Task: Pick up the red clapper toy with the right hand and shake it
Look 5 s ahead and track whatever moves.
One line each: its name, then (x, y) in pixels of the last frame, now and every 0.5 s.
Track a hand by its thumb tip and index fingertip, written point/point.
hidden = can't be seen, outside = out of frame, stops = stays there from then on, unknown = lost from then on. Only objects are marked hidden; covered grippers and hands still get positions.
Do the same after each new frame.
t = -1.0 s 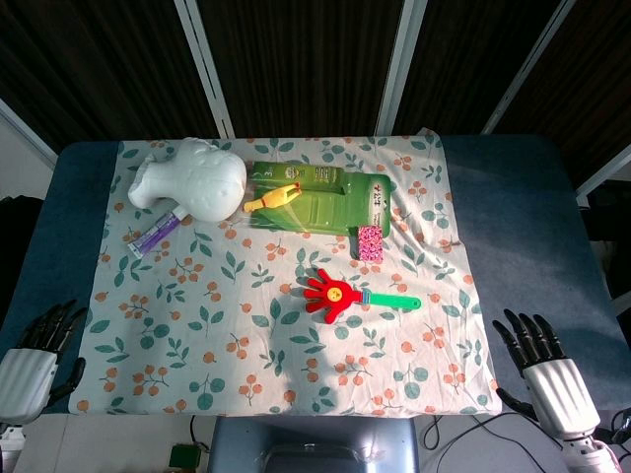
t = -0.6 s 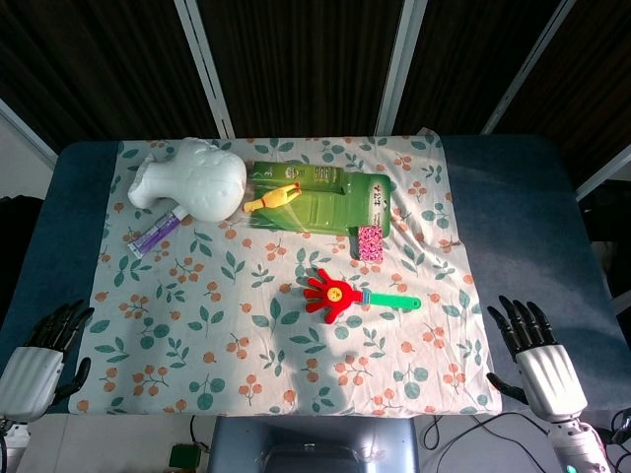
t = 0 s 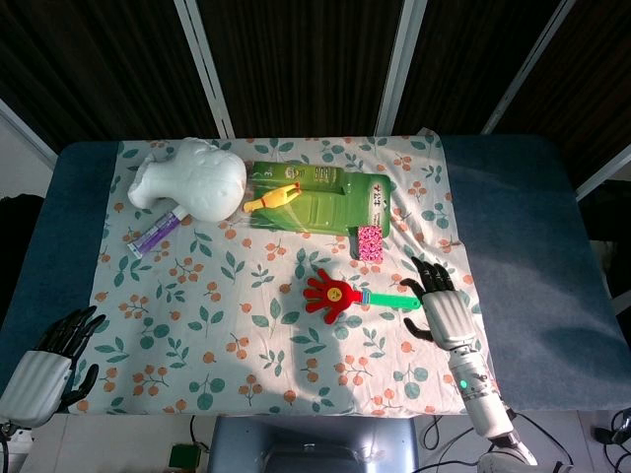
red hand-shaped clapper toy with green handle: (356, 297) (356, 297) (356, 297) (356, 297) (355, 296) (353, 294) (348, 291) (346, 288) (340, 281) (329, 279) (327, 284)
right robot hand: (405, 319)/(400, 283) (387, 305)/(385, 285) (380, 307)/(378, 289) (377, 306)/(375, 289) (375, 306)/(374, 290) (373, 304)/(373, 290) (368, 300)/(368, 286) (366, 300)/(365, 286) (361, 298)/(362, 284) (350, 297)/(350, 280) (349, 301)/(349, 282)

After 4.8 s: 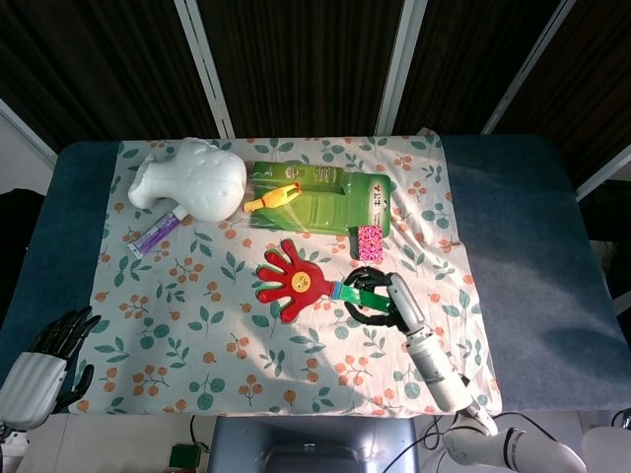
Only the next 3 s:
red hand-shaped clapper toy with green handle: (324, 288) (331, 279) (333, 278) (333, 289) (336, 301) (339, 305) (339, 305)
right robot hand: (346, 303)/(345, 283) (353, 299)/(354, 280) (357, 299)/(358, 282) (356, 304)/(356, 288) (358, 313)/(357, 298) (373, 323)/(370, 276) (451, 341)/(451, 281)

